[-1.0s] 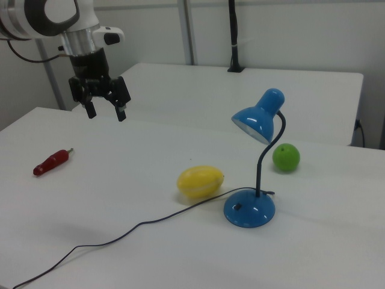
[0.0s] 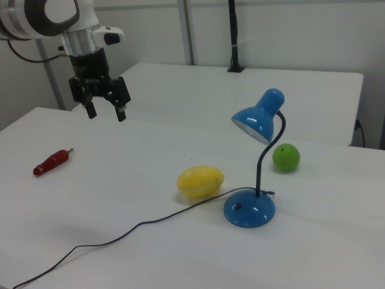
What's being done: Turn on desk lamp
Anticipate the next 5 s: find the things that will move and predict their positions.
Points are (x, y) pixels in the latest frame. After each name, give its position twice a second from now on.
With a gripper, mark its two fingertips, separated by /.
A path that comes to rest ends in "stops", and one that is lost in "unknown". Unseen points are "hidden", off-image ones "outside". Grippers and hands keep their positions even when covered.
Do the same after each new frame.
gripper: (129, 121)/(103, 119) (122, 125)/(112, 124) (118, 125)/(118, 125) (142, 140)/(142, 140) (173, 169)/(172, 169) (205, 194)/(205, 194) (223, 204)/(223, 204) (234, 206)/(234, 205) (244, 206)/(244, 205) (249, 204)/(249, 204) (249, 206)/(249, 206)

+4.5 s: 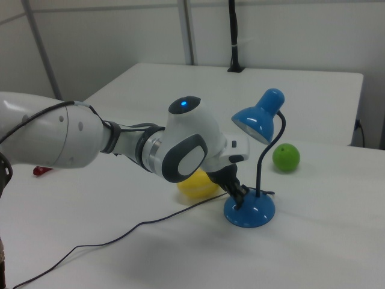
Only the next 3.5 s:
gripper: (249, 204)/(249, 204) (249, 206)/(249, 206) (249, 206)/(249, 206) (250, 206)/(250, 206) (250, 204)/(249, 204) (201, 186)/(201, 186) (139, 152)/(139, 152) (118, 137)/(117, 137)

